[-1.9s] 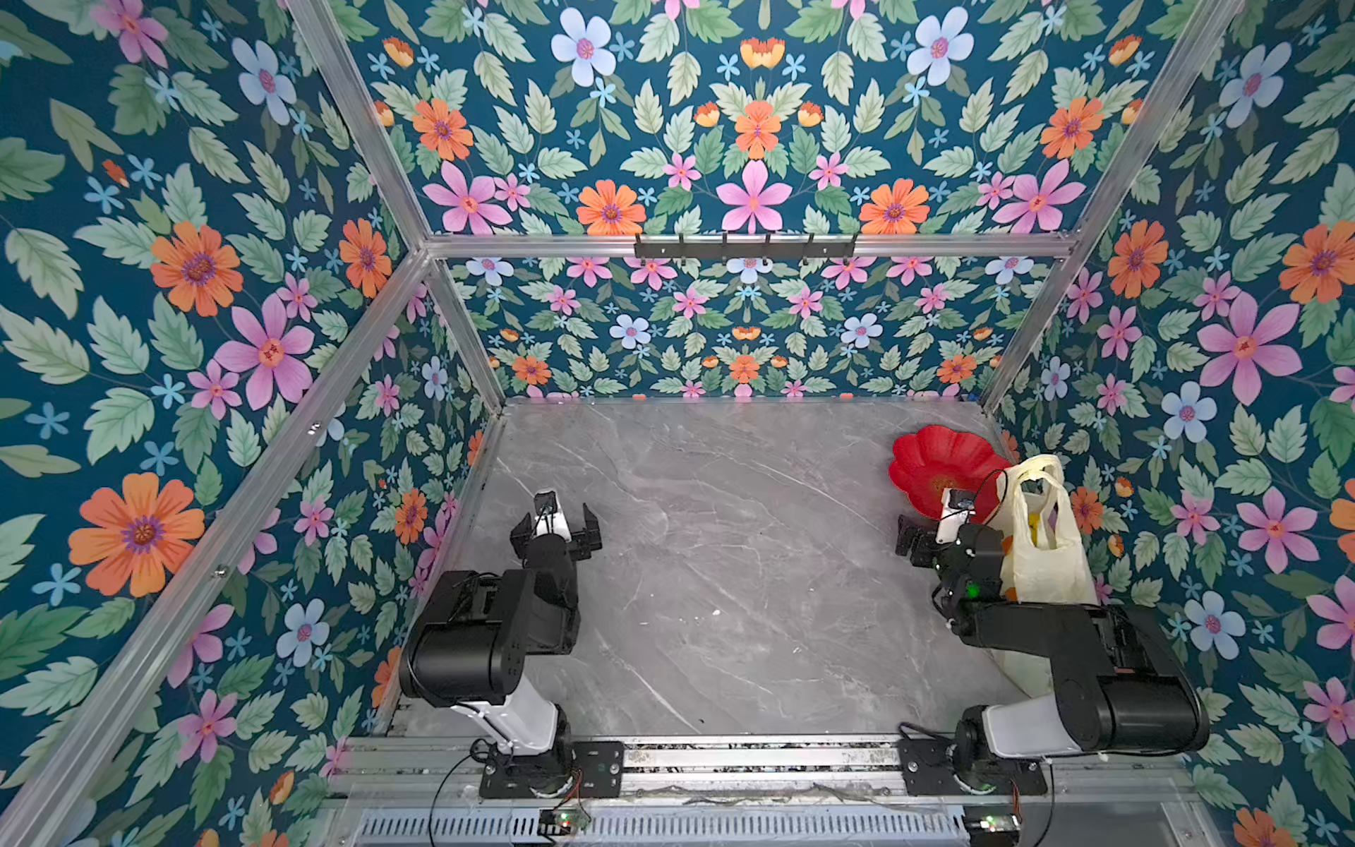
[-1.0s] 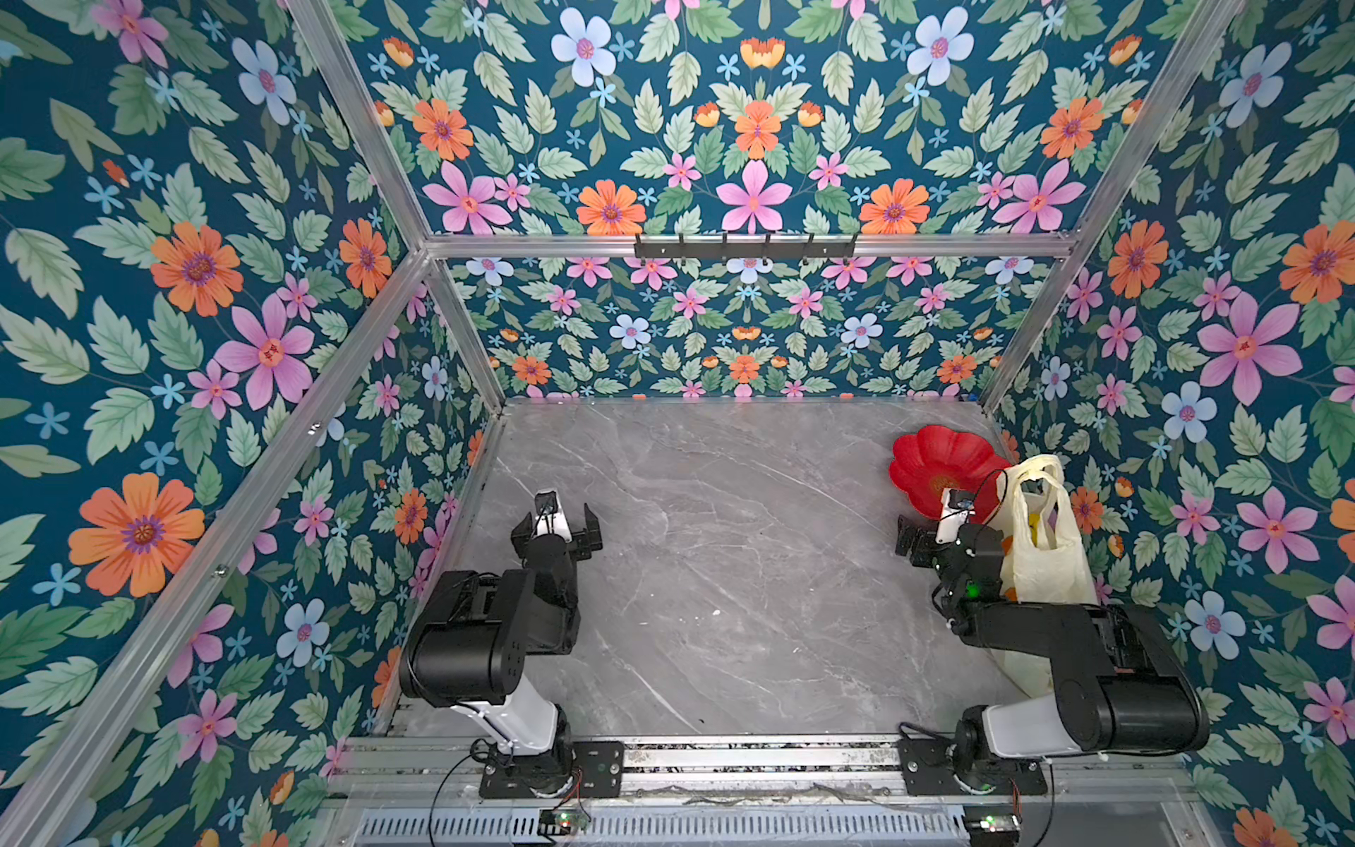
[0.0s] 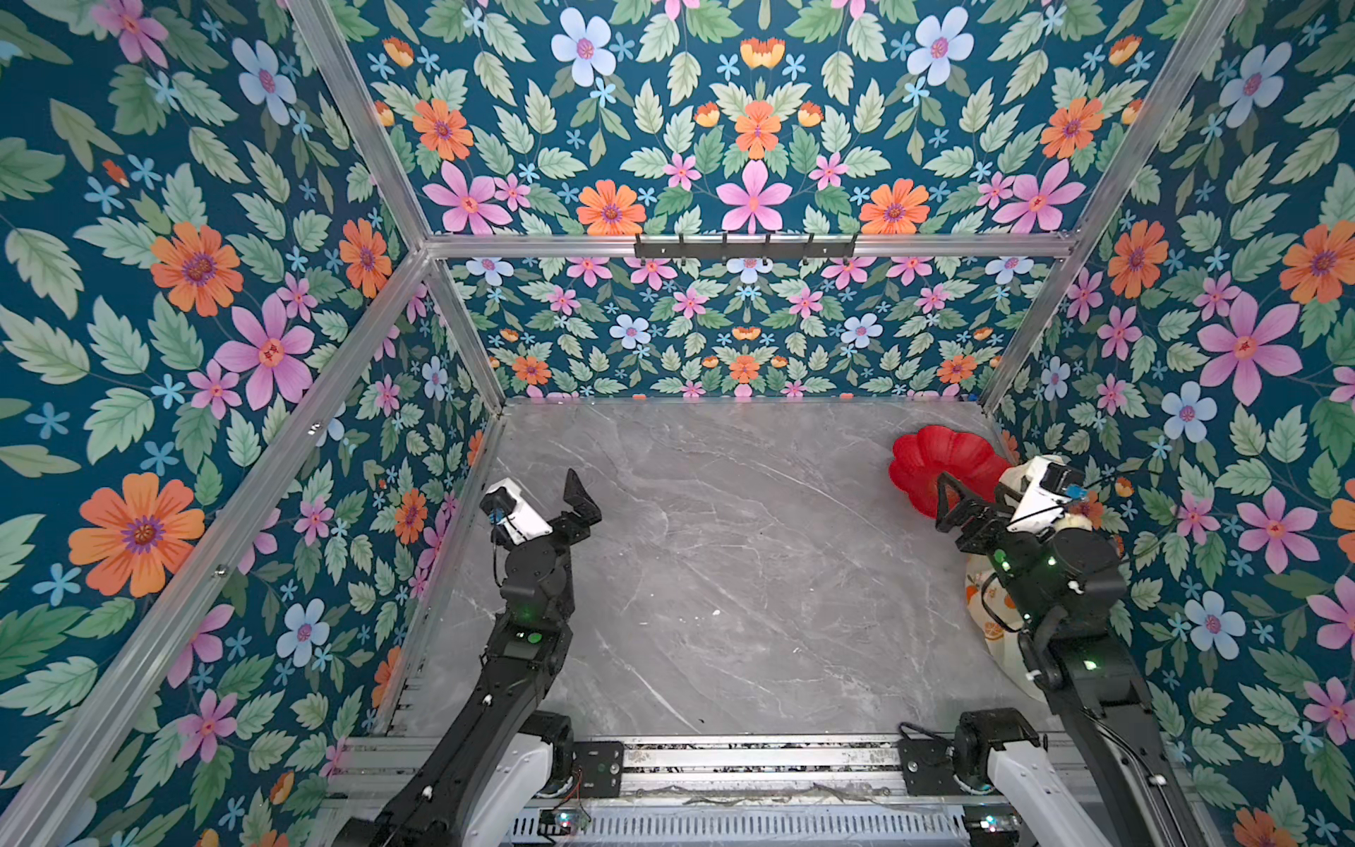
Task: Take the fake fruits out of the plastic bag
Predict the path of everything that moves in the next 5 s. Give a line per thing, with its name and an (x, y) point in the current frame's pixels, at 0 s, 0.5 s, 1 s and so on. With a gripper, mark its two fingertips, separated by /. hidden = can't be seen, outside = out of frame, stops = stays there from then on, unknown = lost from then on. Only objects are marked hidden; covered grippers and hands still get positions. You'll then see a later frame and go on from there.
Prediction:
cream plastic bag with orange print: (1035, 580) (1035, 580) (1035, 582) (1033, 586) (1005, 582) (970, 577) (910, 571) (844, 565) (778, 558) stops
robot's left gripper: (520, 497)/(572, 472) (545, 519)/(593, 495) (559, 529)/(606, 509) (563, 532)/(610, 512) (566, 535)/(613, 516) (562, 535)/(609, 515) (551, 536)/(598, 514) (546, 539)/(594, 515) (558, 529)/(606, 509) (557, 530)/(605, 511) (563, 509)/(611, 488)
robot's right gripper: (939, 474)/(992, 485) (970, 495)/(1023, 515) (980, 519)/(1041, 554) (981, 460)/(1026, 494) (976, 436)/(1000, 454) (910, 438)/(921, 444) (780, 432)/(791, 432) (770, 452)/(781, 450) (716, 519)/(746, 508) (674, 525)/(702, 515) (751, 535)/(753, 534)

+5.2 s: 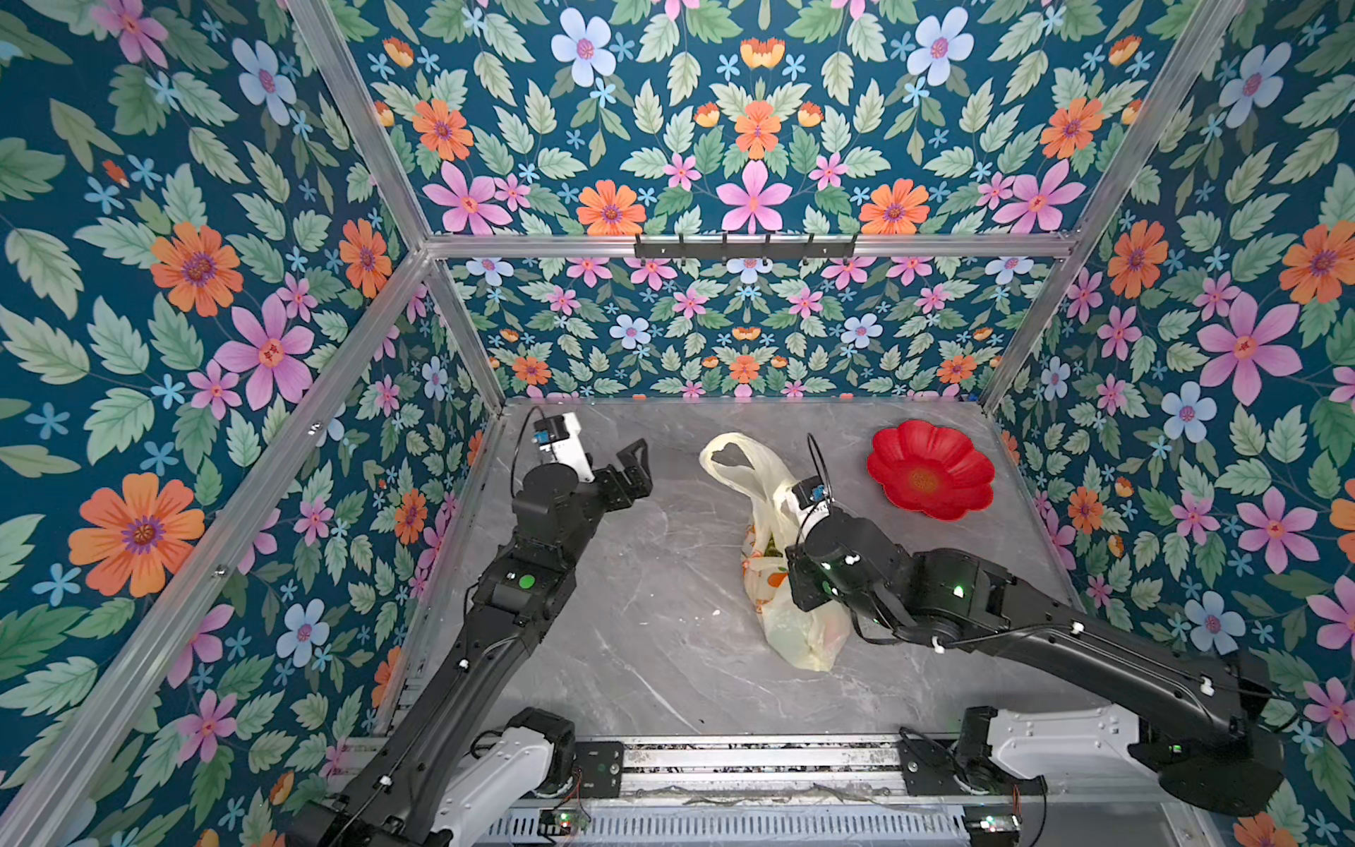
cream plastic bag with orange print: (788, 559) (798, 563) (778, 519) (756, 490) (736, 514) stops
robot's left gripper: (594, 456)/(646, 444) (707, 455)/(763, 478) (739, 457)/(741, 457) (647, 397)/(649, 397) (615, 512)/(617, 511) (640, 500)/(641, 500) (658, 502)/(659, 502) (664, 494)/(666, 494) (664, 496)/(665, 496) (664, 499)/(666, 499) (639, 488)/(641, 488)
robot's right gripper: (786, 551)/(788, 550) (820, 557)/(823, 557) (861, 531)/(863, 531) (861, 451)/(862, 451) (838, 531)/(839, 531) (849, 520)/(858, 523) (874, 514)/(915, 515) (777, 503)/(828, 492) (765, 504)/(812, 493) (765, 503)/(805, 492) (803, 481)/(804, 480)

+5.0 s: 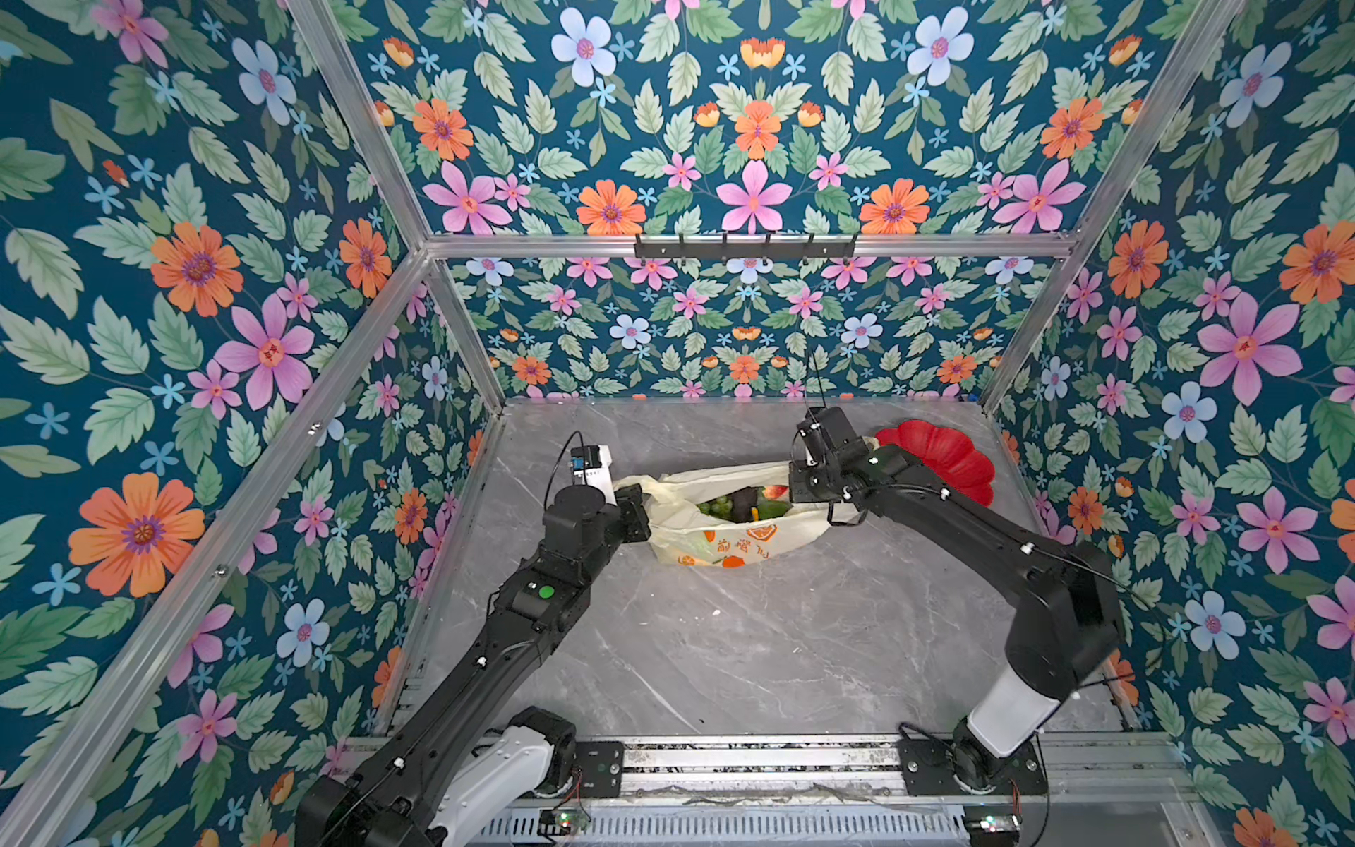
robot's left gripper: (639, 488)/(641, 488) (633, 474)/(638, 473) (596, 474)/(640, 466) (685, 483)/(727, 484) (703, 508)/(747, 508) (658, 525)/(707, 518) (663, 515)/(697, 509) (633, 545)/(635, 544) (686, 549)/(687, 549) (688, 550)/(689, 550) (699, 542)/(700, 542)
robot's right gripper: (803, 481)/(804, 480) (816, 491)/(818, 491) (808, 486)/(809, 487) (803, 487)/(804, 487) (801, 498)/(803, 498) (799, 500)/(801, 500) (799, 500)/(800, 501) (813, 478)/(814, 479) (783, 451)/(784, 452) (792, 439)/(826, 452) (793, 482)/(835, 489)

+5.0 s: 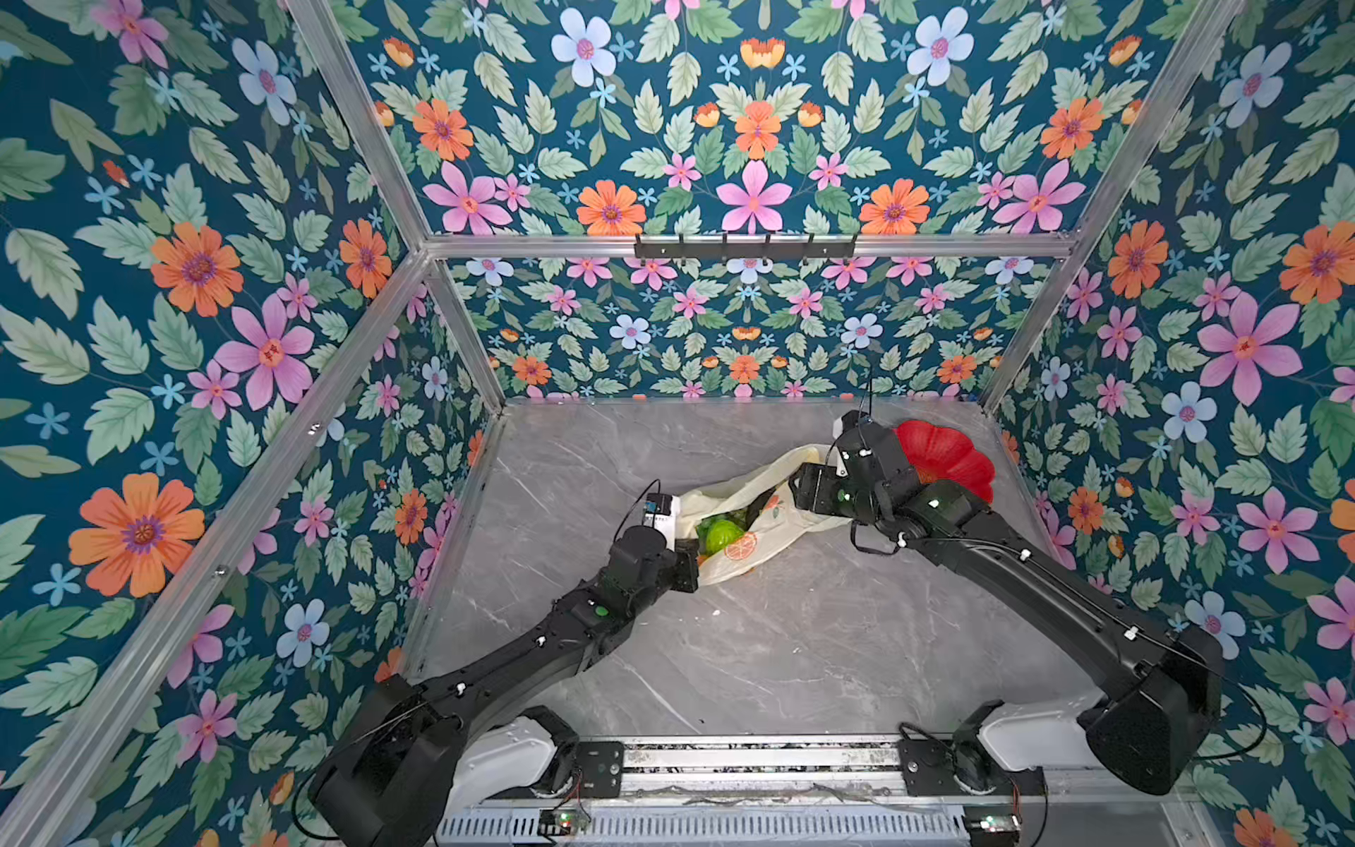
robot's left gripper: (698, 543)/(699, 543) (706, 543)/(707, 543) (704, 542)/(705, 542) (688, 537)/(689, 537) (651, 523)/(652, 523) (662, 520)/(674, 519) (644, 529)/(680, 532) (650, 503)/(702, 523) (638, 486)/(674, 498) (634, 519)/(635, 518) (655, 504)/(656, 504)
robot's right gripper: (792, 478)/(835, 485) (774, 485)/(815, 493) (778, 490)/(814, 498) (792, 487)/(819, 495) (808, 497)/(809, 498) (804, 516)/(805, 517) (799, 507)/(800, 507) (801, 511)/(803, 511) (802, 518)/(804, 518) (810, 516)/(811, 517) (785, 514)/(816, 516)

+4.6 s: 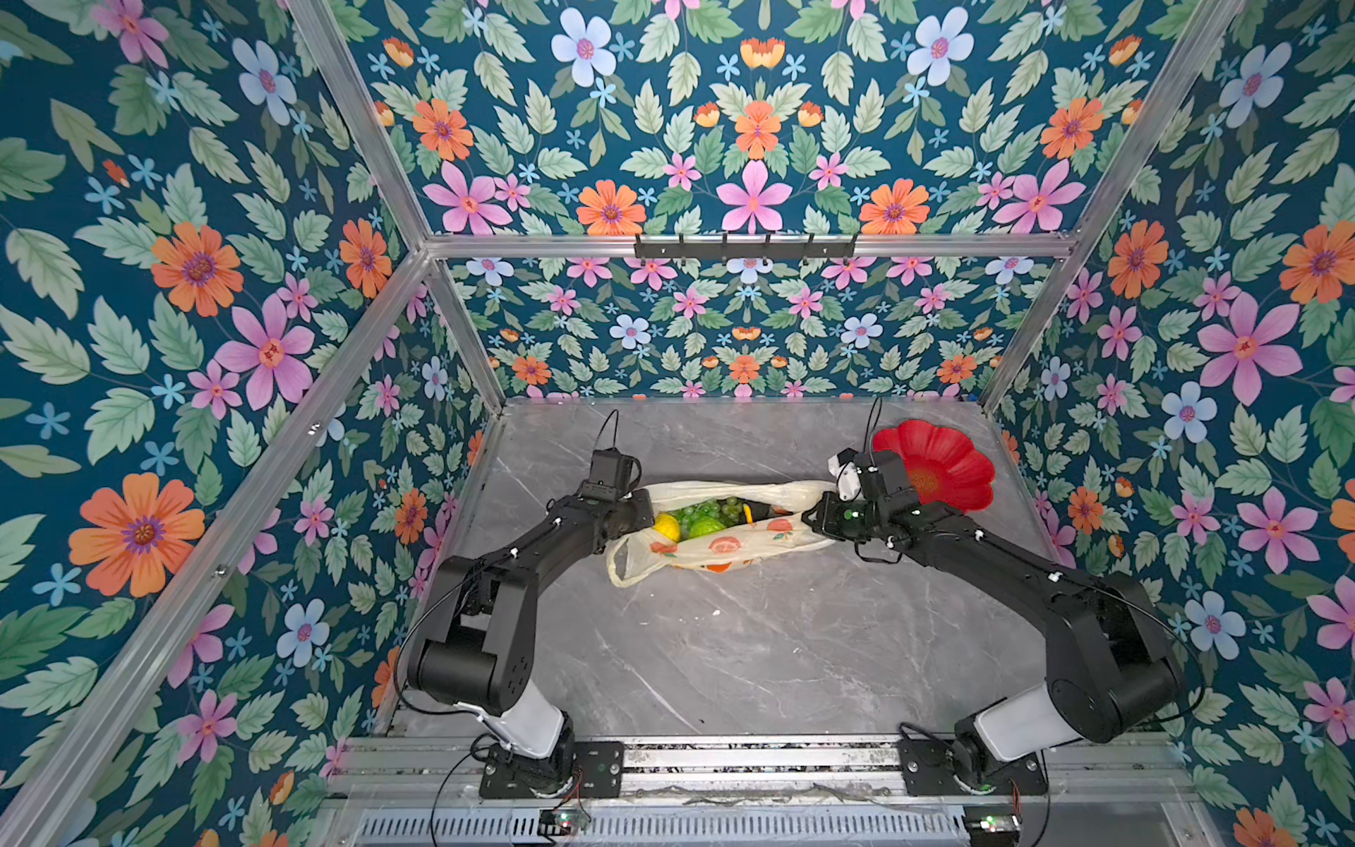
robot's left gripper: (642, 513)/(643, 513) (656, 503)/(657, 503) (658, 499)/(659, 499) (647, 504)/(648, 504) (635, 499)/(665, 494) (608, 501)/(655, 495) (625, 504)/(674, 502) (621, 509)/(675, 511) (640, 494)/(694, 497) (638, 510)/(692, 514) (636, 502)/(668, 502)
robot's right gripper: (802, 516)/(804, 516) (784, 514)/(823, 511) (773, 498)/(816, 479) (789, 491)/(796, 488) (787, 491)/(788, 491) (785, 498)/(787, 498) (785, 494)/(787, 494) (780, 487)/(781, 487) (782, 489)/(783, 489) stops

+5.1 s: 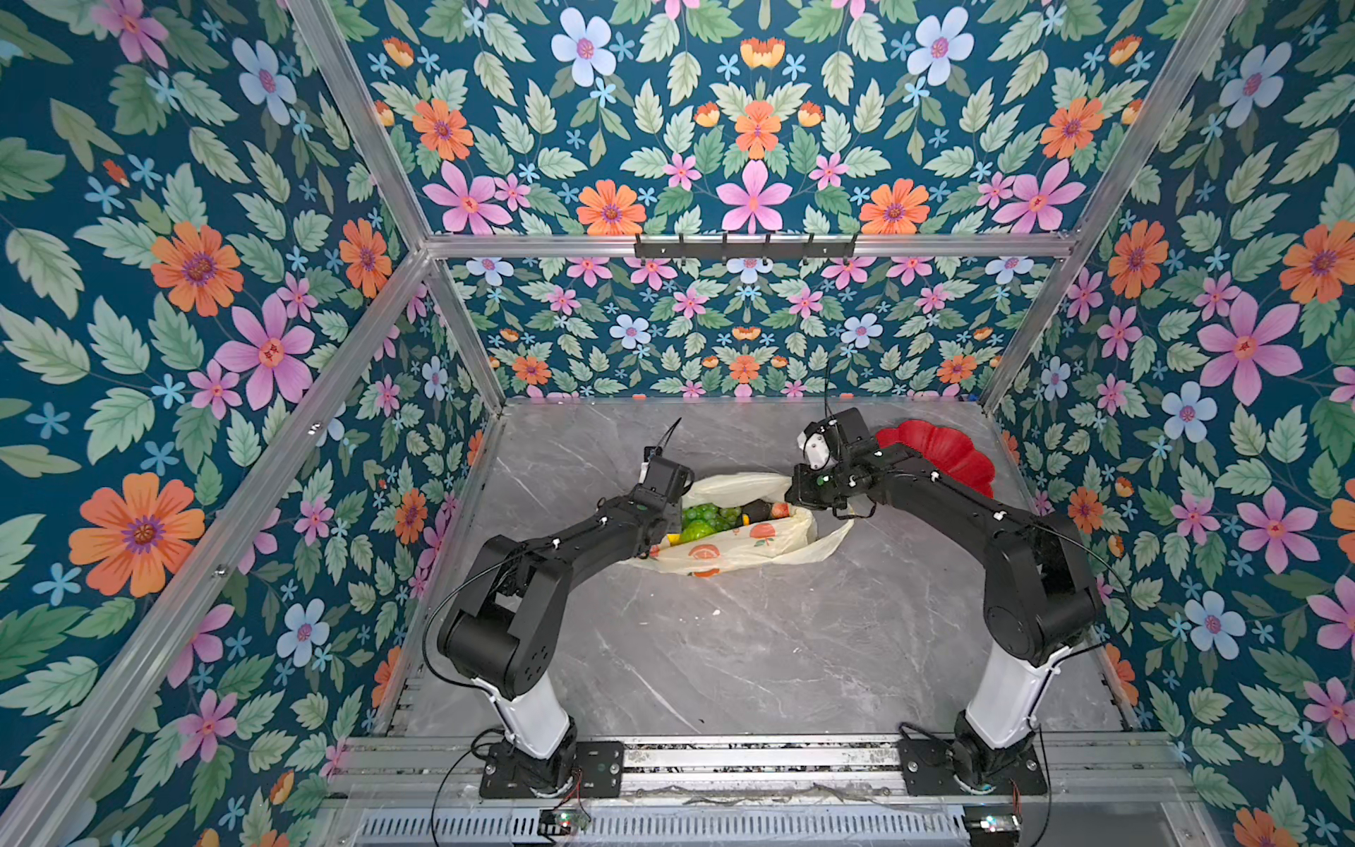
cream plastic bag with orange print: (733, 523) (731, 521) (728, 523) (720, 534) (714, 544) (714, 523) stops
robot's left gripper: (644, 508)/(661, 508) (648, 523)/(649, 522) (654, 523)/(655, 523) (663, 527)/(664, 526) (634, 528)/(635, 528) (648, 518)/(665, 514) (616, 531)/(659, 525) (626, 533)/(677, 536) (626, 525)/(681, 532) (674, 516)/(721, 536) (646, 504)/(690, 518)
robot's right gripper: (787, 496)/(788, 496) (776, 476)/(777, 476) (782, 470)/(821, 478) (769, 502)/(806, 508) (802, 560)/(808, 560) (781, 525)/(782, 526) (786, 523)/(787, 523) (785, 514)/(787, 514) stops

